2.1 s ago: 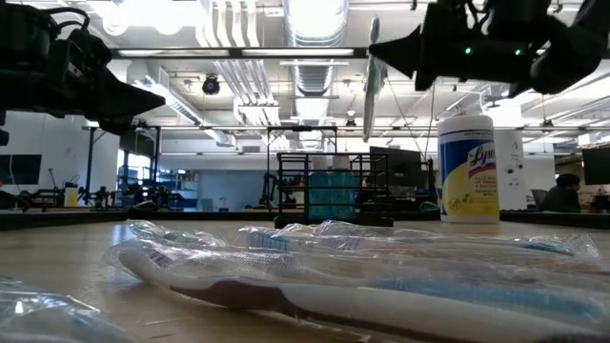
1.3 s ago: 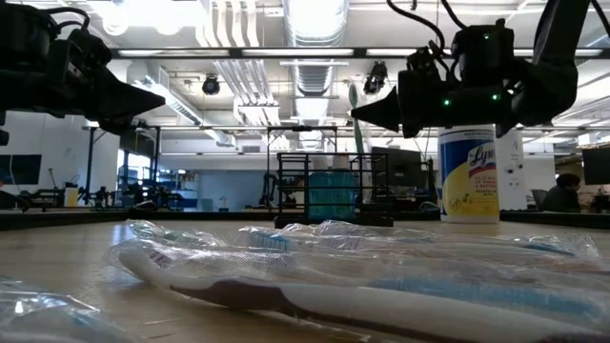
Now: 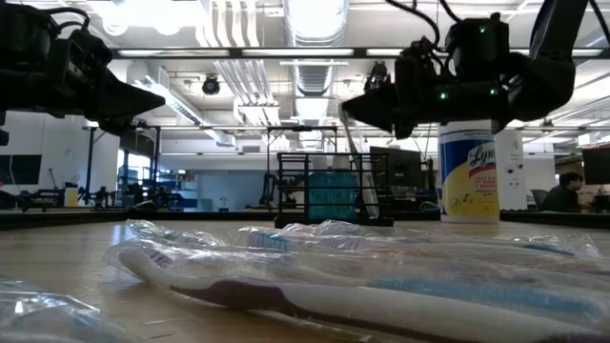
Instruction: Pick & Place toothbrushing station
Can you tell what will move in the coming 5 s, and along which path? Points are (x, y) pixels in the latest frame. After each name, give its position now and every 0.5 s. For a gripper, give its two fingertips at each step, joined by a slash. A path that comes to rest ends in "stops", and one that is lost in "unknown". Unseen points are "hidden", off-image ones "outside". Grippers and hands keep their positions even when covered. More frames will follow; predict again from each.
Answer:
wrapped green and white toothbrush: (191, 239) (191, 239) (191, 239) (191, 239) (191, 239) (191, 239) (193, 225) (196, 207) (198, 196) hidden hidden
robot's left gripper: (158, 108)/(158, 108) (158, 109)/(158, 109) (159, 112)/(159, 111) (159, 114)/(159, 113) (159, 117)/(159, 117) stops
robot's right gripper: (342, 104)/(345, 111) (345, 59)/(346, 68) (298, 60)/(299, 68) (219, 135)/(223, 141) (141, 180)/(155, 188) (155, 214)/(182, 221) (162, 246)/(189, 248) (174, 248)/(177, 247) (152, 57)/(153, 57) outside outside

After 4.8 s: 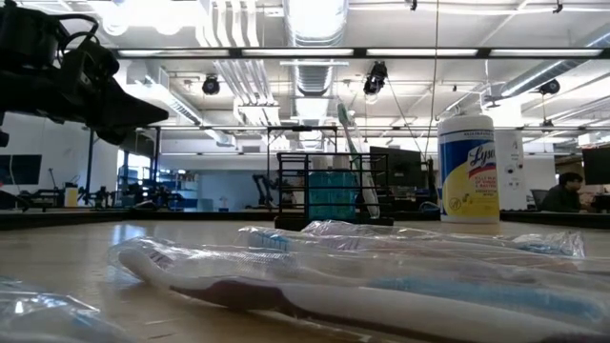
wrapped green and white toothbrush: hidden (472, 32) (476, 43) (478, 50) (475, 46) (432, 18) (374, 33) (356, 81) (347, 109) (348, 126) (351, 141)
robot's right gripper: outside (454, 1)/(454, 1) (472, 32)/(471, 32) (470, 42)/(470, 42) (466, 47)/(465, 47) (424, 14)/(424, 15) (366, 22)/(366, 22) (351, 82)/(351, 82) (344, 106)/(344, 106) (345, 119)/(345, 119) (347, 140)/(347, 140)

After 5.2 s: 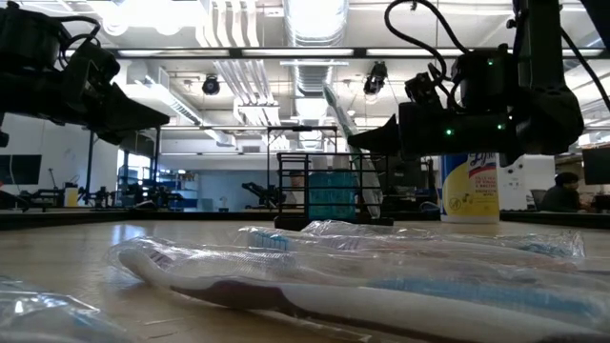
wrapped green and white toothbrush: (353, 146) (353, 146) (354, 147) (354, 148) (355, 149) (356, 150) (365, 153) stops
robot's right gripper: (349, 142)/(349, 142) (347, 130)/(350, 134) (342, 104)/(346, 109) (323, 91)/(333, 91) (322, 106)/(334, 102) (329, 100)/(329, 100) (354, 104)/(354, 104) (359, 116)/(359, 116) (364, 97)/(374, 96) (391, 34)/(397, 38) (435, 83)/(429, 94)

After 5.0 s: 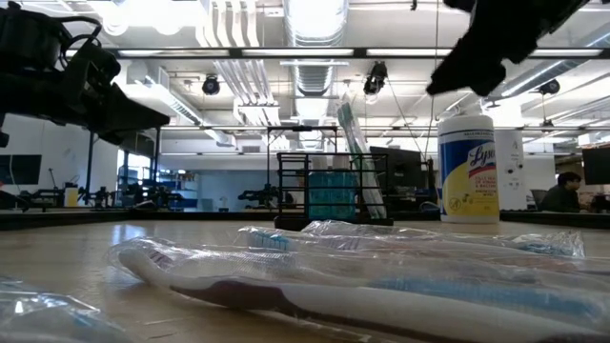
wrapped dark blue toothbrush: (448, 241) (448, 240) (448, 239) (443, 229) (419, 183) (360, 57) (329, 44) (317, 32) (317, 34) (317, 32) (316, 28)
robot's left gripper: (163, 125)/(163, 124) (164, 120)/(164, 120) (164, 118)/(164, 117) (164, 119)/(164, 119) (164, 117)/(164, 117) (163, 63)/(162, 63) (201, 34)/(193, 21) (252, 16)/outside (296, 16)/outside (309, 10)/outside (307, 1)/outside
robot's right gripper: (435, 83)/(429, 94) (444, 165)/(437, 173) (434, 255)/(428, 250) (428, 245)/(426, 242) (408, 181)/(408, 181) (350, 53)/(350, 53) (318, 33)/(318, 33) (310, 24)/(310, 25) stops

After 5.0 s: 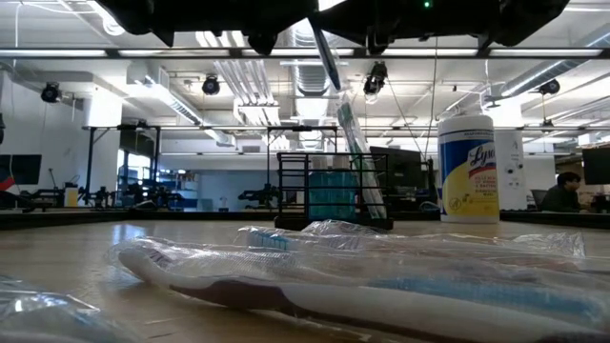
wrapped dark blue toothbrush: (316, 28) (284, 32) (277, 70) (284, 94) (290, 95) (287, 114) (287, 131) (287, 147) (286, 154) stops
robot's left gripper: (307, 1)/outside (277, 1)/outside (264, 58)/(264, 57) (285, 84)/(285, 83) (287, 73)/(287, 72) (291, 115)/(291, 115) (294, 141)/(295, 141) (290, 136)/(291, 135) (282, 123)/(284, 117) (227, 89)/(224, 76) (180, 97)/(177, 92)
robot's right gripper: (312, 23)/(312, 24) (319, 32)/(323, 40) (387, 35)/(386, 39) (440, 41)/(440, 41) (452, 57)/(452, 57) stops

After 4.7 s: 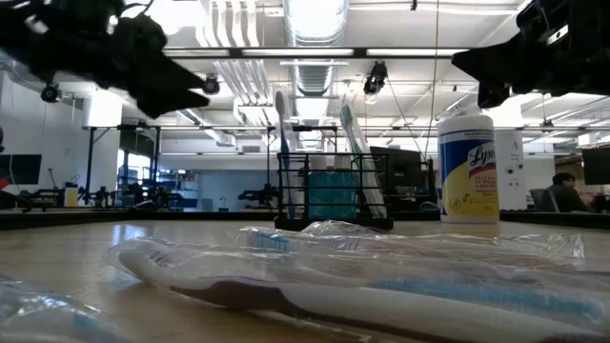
wrapped light blue and white toothbrush: (424, 278) (424, 278) (424, 278) (424, 278) (424, 278) (424, 278) (424, 278) (424, 278) (410, 269) (392, 256) (373, 244)
robot's left gripper: (202, 93)/(197, 78) (173, 106)/(173, 106) (168, 118)/(167, 118) (167, 122)/(166, 121) (168, 119)/(167, 118) (168, 117)/(167, 116) (169, 116)/(168, 115) (169, 115)/(168, 113) (169, 114)/(168, 113) (168, 119)/(167, 117) (168, 120)/(167, 119)
robot's right gripper: (452, 58)/(452, 59) (452, 57)/(452, 58) (452, 57)/(452, 57) (448, 60)/(448, 60) (410, 63)/(410, 63) (347, 50)/(347, 51) (335, 112)/(336, 120) (336, 160)/(350, 184) (354, 262)/(364, 268) (349, 271)/(351, 273) (334, 259)/(334, 259)

